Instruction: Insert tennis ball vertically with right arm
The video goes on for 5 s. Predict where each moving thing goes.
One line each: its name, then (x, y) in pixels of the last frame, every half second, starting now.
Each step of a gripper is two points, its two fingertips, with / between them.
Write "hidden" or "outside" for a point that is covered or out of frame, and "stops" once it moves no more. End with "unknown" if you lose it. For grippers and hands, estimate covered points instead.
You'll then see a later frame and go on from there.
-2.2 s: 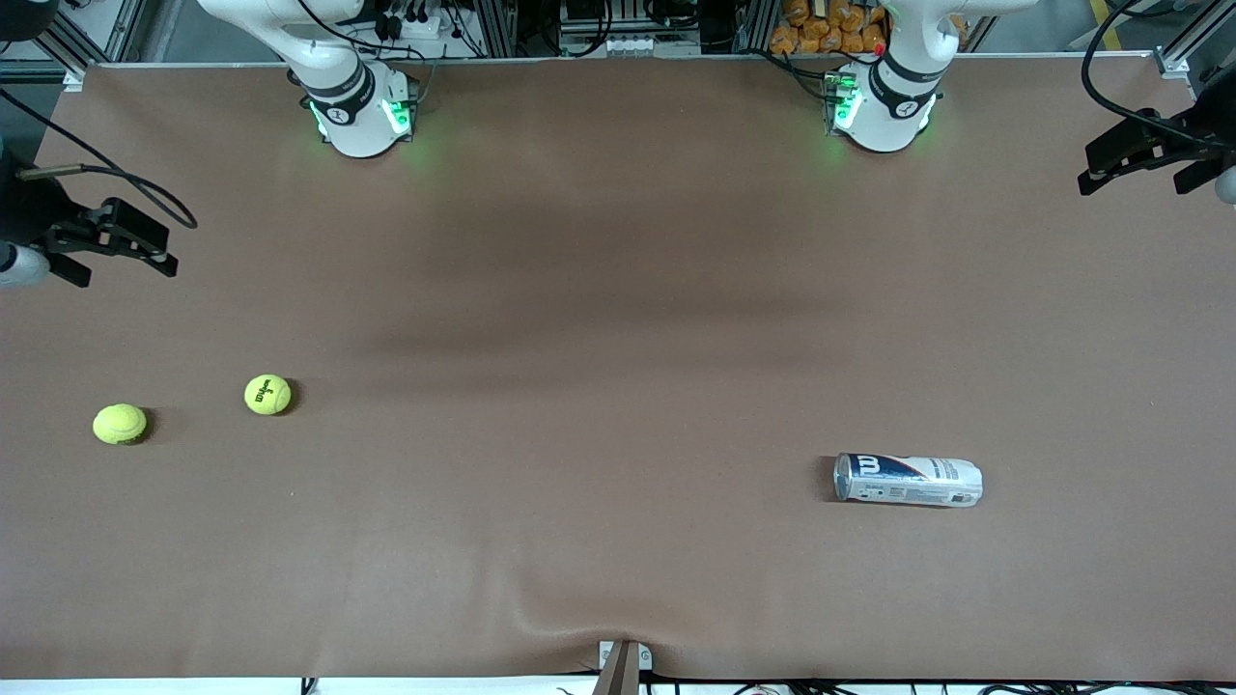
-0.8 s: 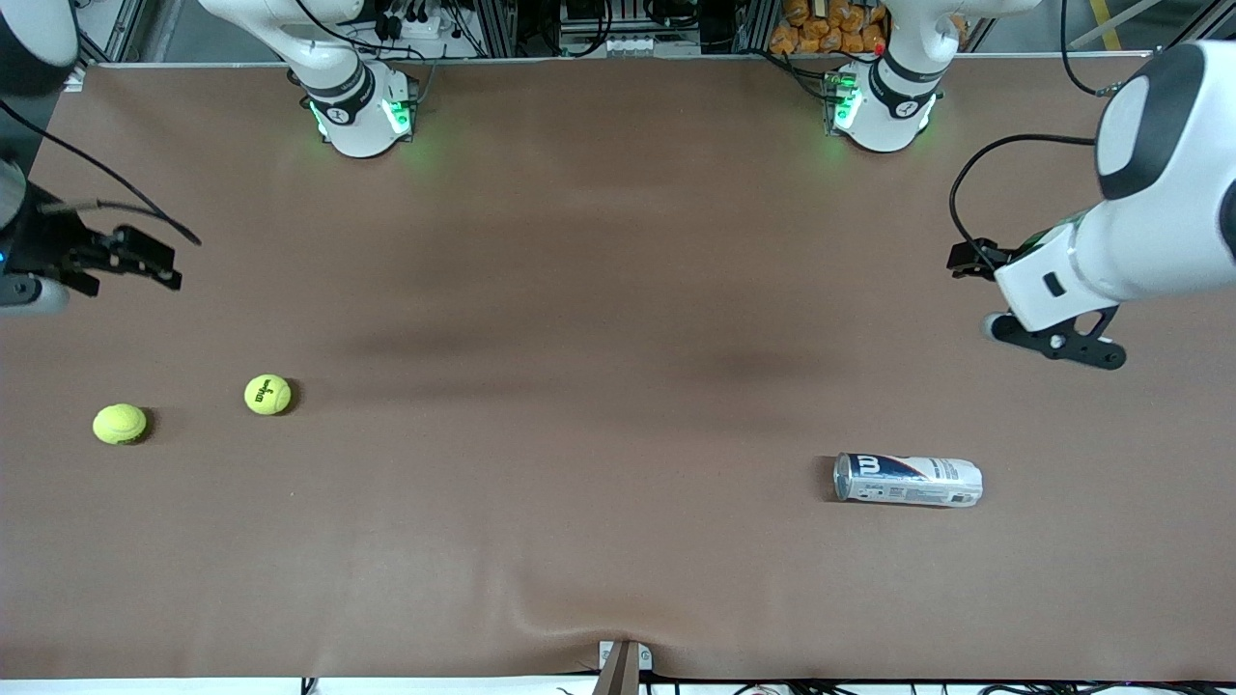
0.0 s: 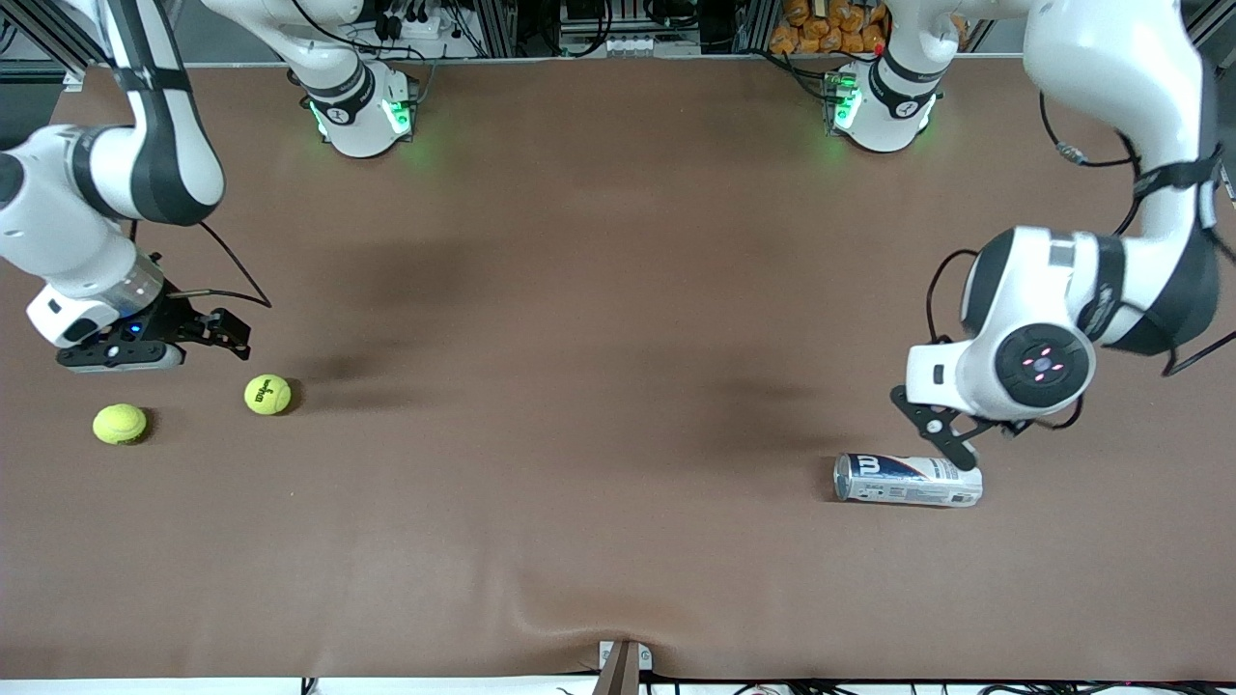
yellow tennis ball with black mark: (268, 394) (268, 394) (268, 394) (268, 394) (268, 394) (268, 394) (268, 394) (244, 377) (187, 336) (130, 295) (117, 279)
clear tennis ball can with label: (908, 479) (908, 479) (908, 479) (908, 477) (907, 477) (906, 477) (903, 477) (871, 470) (800, 454) (729, 439) (657, 427)
robot's left gripper: (941, 365)/(989, 412) (934, 400)/(968, 452) (934, 426)/(961, 479) (923, 443)/(940, 496) (913, 449)/(929, 501) (908, 449)/(923, 500) (907, 455)/(918, 497) (888, 463)/(896, 505) (831, 455)/(842, 498) (729, 421)/(741, 465) (650, 409)/(665, 454)
robot's right gripper: (184, 358)/(244, 354) (209, 367)/(264, 364) (230, 376)/(282, 373) (238, 377)/(287, 376) (243, 383)/(292, 382) (245, 392)/(293, 391) (248, 395)/(296, 395) (257, 398)/(290, 398) (215, 389)/(253, 386) (130, 304)/(177, 299) (104, 277)/(157, 267)

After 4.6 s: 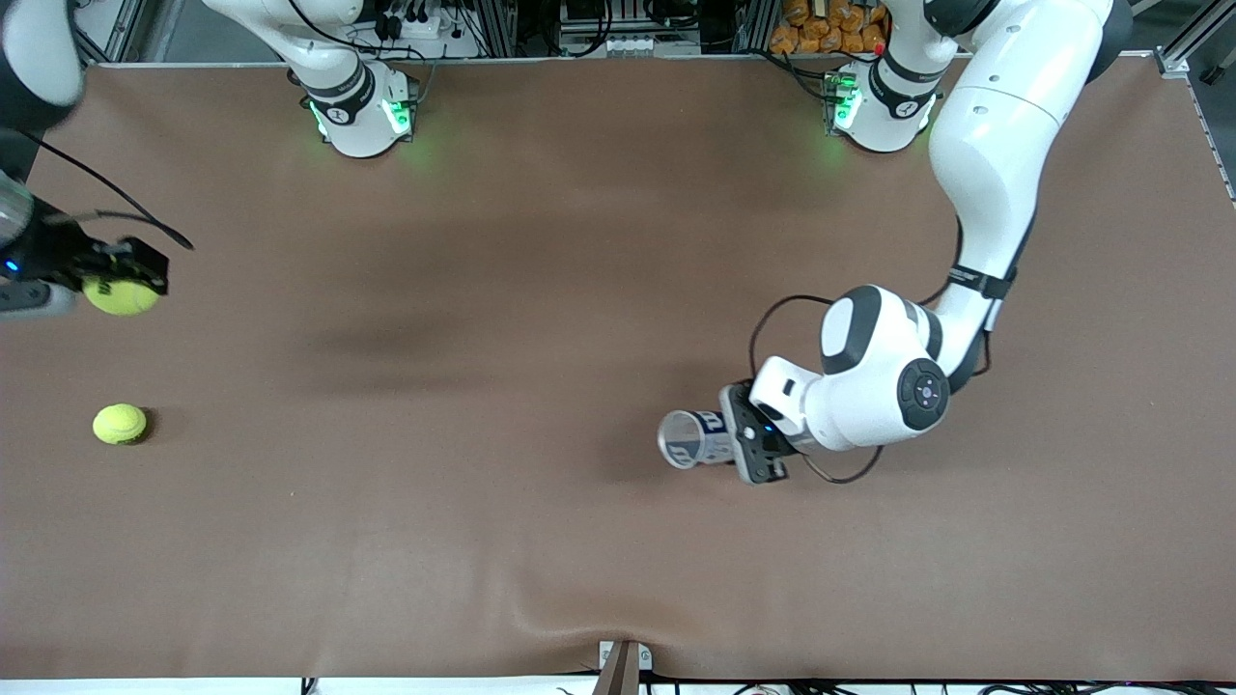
yellow tennis ball with black mark: (122, 290) (116, 278) (114, 274) (114, 274) (114, 274) (114, 274) (114, 274) (114, 274) (167, 274) (270, 282) (387, 314)
clear tennis ball can with label: (718, 436) (646, 426) (577, 410) (537, 389) (519, 364) (505, 340) (500, 334) stops
robot's left gripper: (715, 415)/(726, 459) (641, 409)/(656, 454) (556, 399)/(580, 439) (517, 381)/(545, 415) (499, 361)/(528, 391) (484, 337)/(514, 366) stops
robot's right gripper: (119, 295)/(167, 289) (108, 279)/(161, 269) (111, 282)/(164, 272) (111, 282)/(163, 272) (111, 282)/(163, 272) (111, 282)/(164, 272) (111, 282)/(164, 272) (111, 282)/(163, 272) (132, 282)/(184, 271) (259, 284)/(308, 279) (382, 327)/(426, 326)

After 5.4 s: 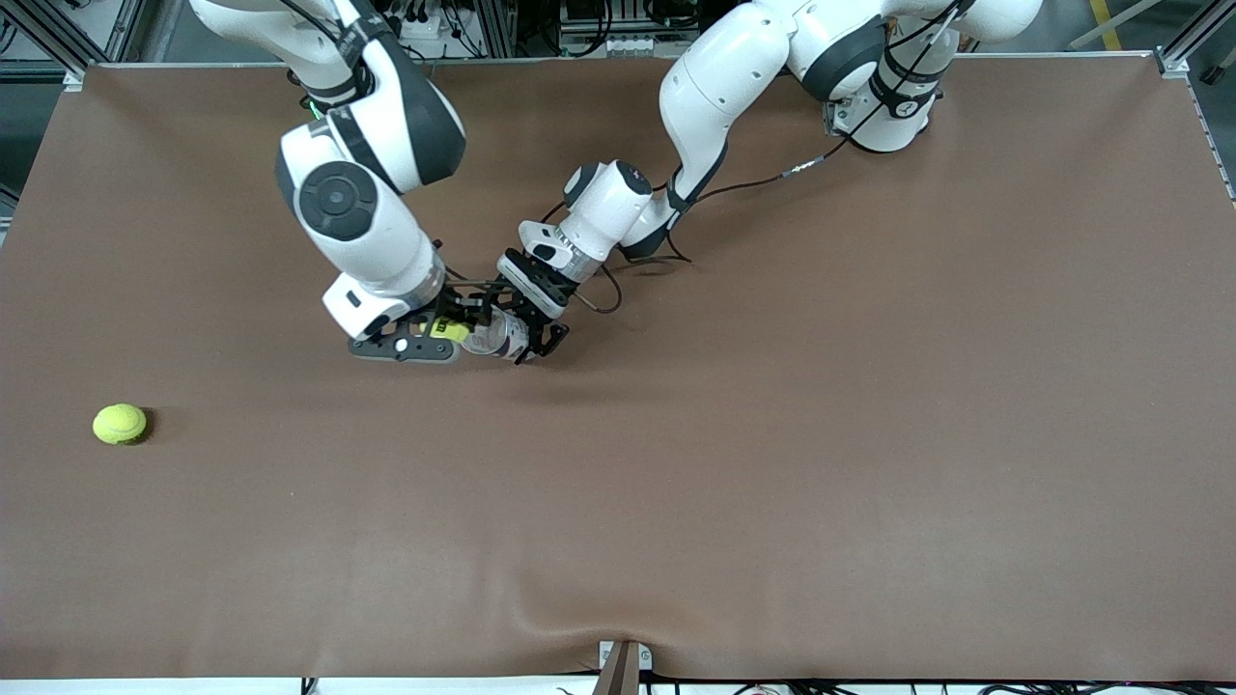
yellow tennis ball with black mark: (450, 324) (469, 319) (481, 326) (481, 326) (485, 335) (489, 338) stops
robot's right gripper: (432, 322)/(473, 324) (456, 308)/(496, 310) (468, 318)/(507, 320) (470, 318)/(507, 321) (458, 317)/(513, 322) (449, 316)/(507, 321) (291, 323)/(357, 318) (130, 378)/(201, 366) (95, 403)/(166, 390) (90, 425)/(154, 410) (86, 435)/(147, 419)

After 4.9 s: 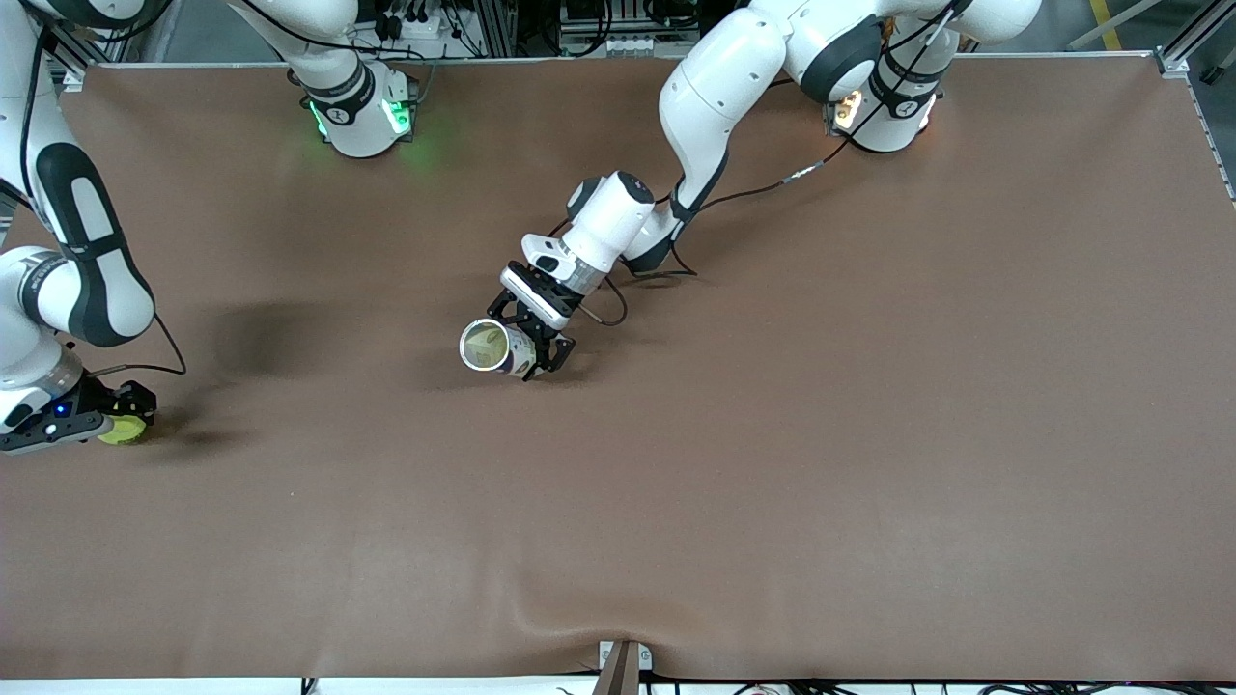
yellow tennis ball with black mark: (491, 347) (491, 347) (491, 347) (491, 347) (492, 346) (498, 345) (508, 344) (514, 344) (519, 351) stops
plain yellow tennis ball: (120, 423) (120, 423) (120, 423) (125, 428) (127, 427) (191, 395) (303, 342) (438, 315) (492, 324) (495, 325) (506, 334)
robot's right gripper: (86, 436)/(147, 420) (85, 427)/(144, 412) (95, 423)/(152, 408) (104, 433)/(156, 418) (115, 442)/(155, 428) (147, 402)/(191, 385) (283, 338)/(329, 333) (419, 305)/(462, 313) (476, 311)/(515, 322) (478, 312)/(517, 323) (473, 311)/(525, 327)

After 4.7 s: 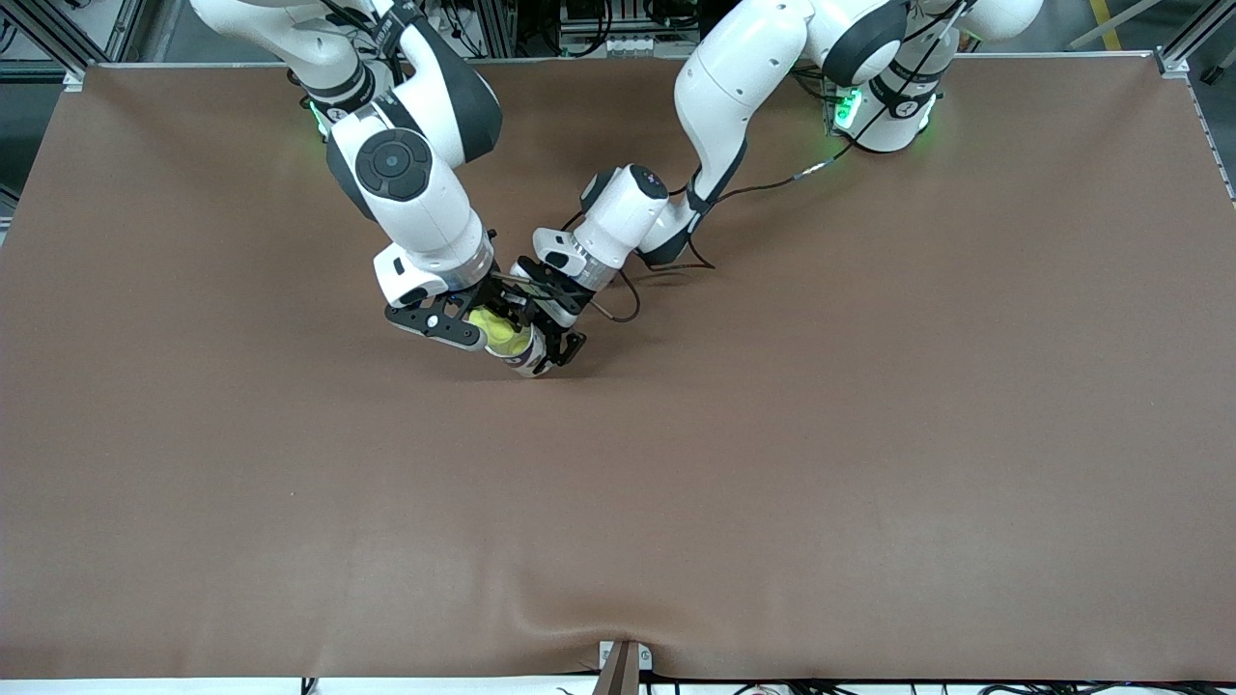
robot's left gripper: (500, 339)/(534, 372) (500, 338)/(533, 372) (500, 337)/(534, 371) (500, 331)/(536, 367) (504, 321)/(540, 358) (519, 312)/(554, 349) (559, 294)/(595, 329) (629, 325)/(671, 357) (756, 364)/(806, 395) (910, 366)/(971, 391) (1034, 332)/(1105, 343)
robot's right gripper: (479, 313)/(518, 324) (472, 311)/(526, 327) (416, 311)/(476, 324) (259, 293)/(328, 294) (204, 267)/(278, 265) (177, 272)/(255, 269) (152, 284)/(230, 283) (69, 261)/(153, 262) (93, 254)/(176, 252) (91, 255)/(175, 253) (81, 259)/(164, 260)

